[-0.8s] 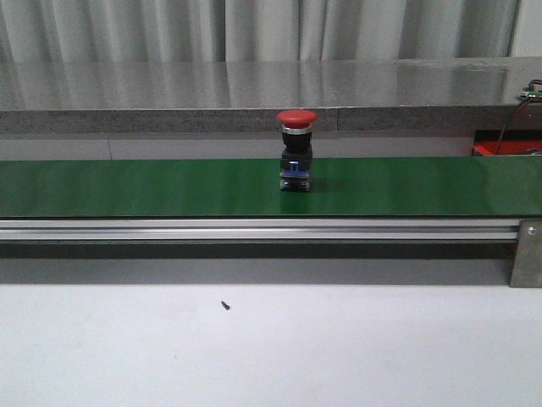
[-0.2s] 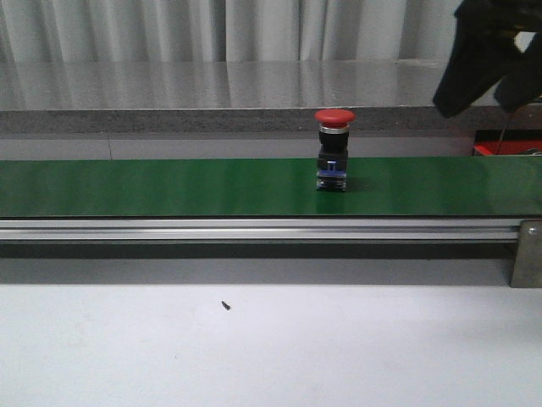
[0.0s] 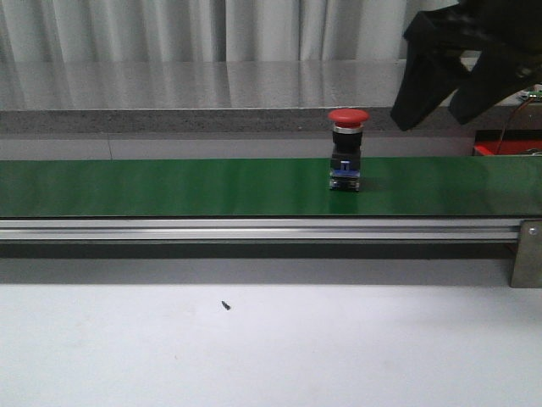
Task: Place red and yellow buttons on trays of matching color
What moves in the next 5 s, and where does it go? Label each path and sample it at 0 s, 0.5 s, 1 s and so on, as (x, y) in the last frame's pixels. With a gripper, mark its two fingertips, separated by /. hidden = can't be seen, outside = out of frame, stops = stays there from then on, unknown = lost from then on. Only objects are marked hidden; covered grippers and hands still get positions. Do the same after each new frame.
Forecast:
red mushroom push button: (346, 150) (376, 149) (405, 149) (424, 148) hidden hidden hidden hidden hidden hidden hidden
robot's right gripper: (414, 122)/(461, 121) (384, 136)/(427, 134) (388, 138)/(419, 136) (466, 107)/(496, 108) outside outside outside outside outside outside outside

